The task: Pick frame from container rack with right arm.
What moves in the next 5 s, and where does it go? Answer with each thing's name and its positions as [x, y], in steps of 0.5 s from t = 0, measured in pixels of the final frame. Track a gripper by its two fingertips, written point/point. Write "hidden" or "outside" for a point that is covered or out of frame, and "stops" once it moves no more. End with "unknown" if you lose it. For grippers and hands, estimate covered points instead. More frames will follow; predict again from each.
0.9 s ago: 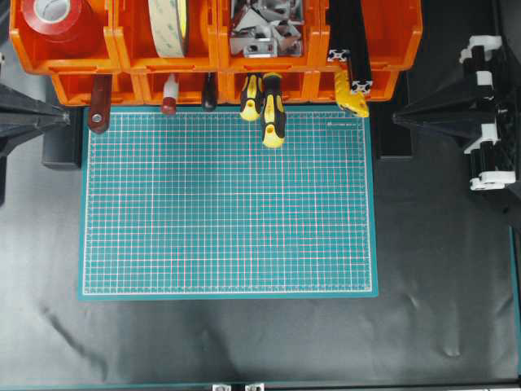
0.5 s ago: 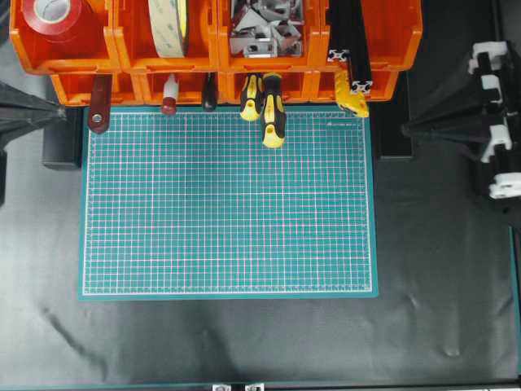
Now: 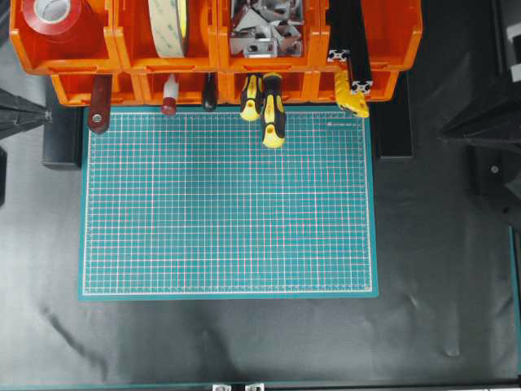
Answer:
black aluminum extrusion frame: [356, 42] [356, 42] [356, 42] [356, 42] [356, 42] [356, 42] [356, 42] [355, 41] [380, 45] [332, 151] [275, 229]
robot's right gripper: [446, 139]/[444, 128] [435, 126]/[435, 115] [426, 104]/[430, 96] [410, 128]/[417, 110] [384, 142]/[395, 104] [352, 102]/[360, 60] [346, 85]/[353, 42] [347, 77]/[350, 59] [371, 88]/[375, 73] [348, 204]/[352, 197] [285, 286]/[278, 282]

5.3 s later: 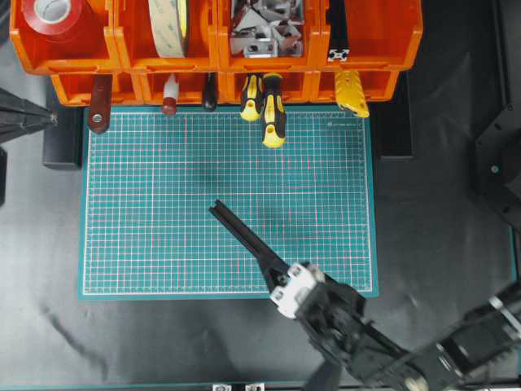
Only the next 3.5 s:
black aluminum extrusion frame: [247, 239] [242, 203] [248, 209] [250, 212] [252, 214] [259, 211] [268, 207] [275, 204]
robot's right gripper: [271, 270]/[259, 264] [255, 229]/[243, 219] [263, 235]/[250, 224] [262, 246]/[249, 234] [279, 264]/[252, 229] [277, 270]/[269, 220] [294, 268]/[293, 216] [298, 269]/[304, 211]

